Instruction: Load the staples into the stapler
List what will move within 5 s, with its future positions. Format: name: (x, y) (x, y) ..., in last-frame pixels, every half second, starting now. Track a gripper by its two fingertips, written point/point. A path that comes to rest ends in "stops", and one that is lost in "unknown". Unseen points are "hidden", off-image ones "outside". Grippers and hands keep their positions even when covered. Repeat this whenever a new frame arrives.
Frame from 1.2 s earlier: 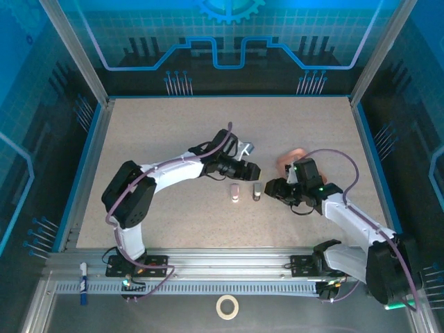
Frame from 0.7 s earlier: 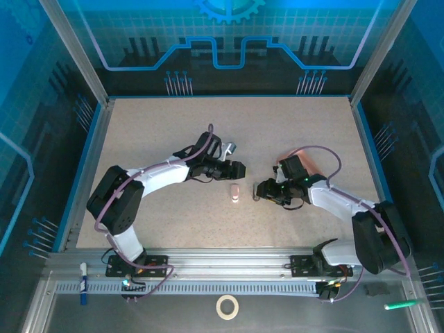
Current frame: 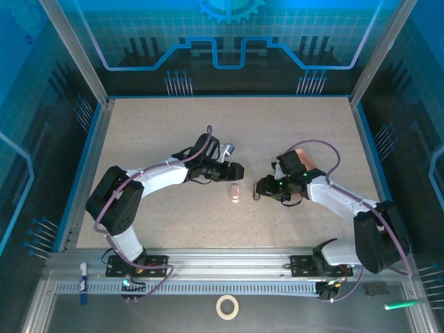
robot's left gripper: (233, 177)/(243, 176) (231, 178)/(241, 178) (230, 178)/(240, 177) (230, 178)/(240, 177) (230, 179)/(240, 178) (229, 179)/(240, 178) (226, 177)/(238, 176) (225, 177)/(236, 175) (221, 177)/(232, 175) (219, 174)/(231, 173) (218, 174)/(230, 172)
robot's right gripper: (257, 191)/(266, 194) (257, 189)/(265, 192) (258, 192)/(263, 193) (258, 193)/(261, 194) (261, 190)/(268, 192) (256, 186)/(267, 187) (255, 193)/(261, 193) (250, 190)/(254, 190) (247, 193)/(254, 192) (270, 175)/(286, 178) (312, 178)/(329, 187)

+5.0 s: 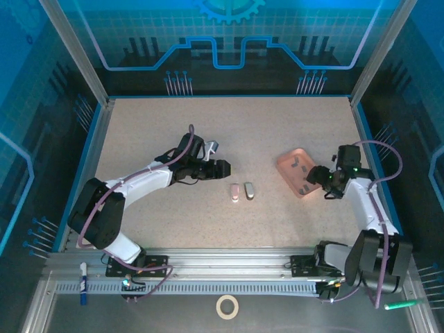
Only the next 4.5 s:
pink tray with staples: (301, 173) (301, 173) (296, 172) (284, 174) (280, 174) stops
robot's left gripper: (218, 174)/(230, 172) (209, 169)/(222, 167) (202, 168)/(216, 165) (199, 164)/(213, 162) (157, 145)/(182, 144) (145, 156)/(170, 156) (144, 160)/(167, 160) (141, 156)/(164, 155) (145, 156)/(167, 155) (145, 156)/(168, 156)
robot's right gripper: (311, 179)/(328, 188) (312, 165)/(328, 171) (299, 165)/(312, 169) (285, 169)/(297, 173) (300, 147)/(323, 150) (300, 155)/(322, 156) (292, 155)/(315, 154) stops

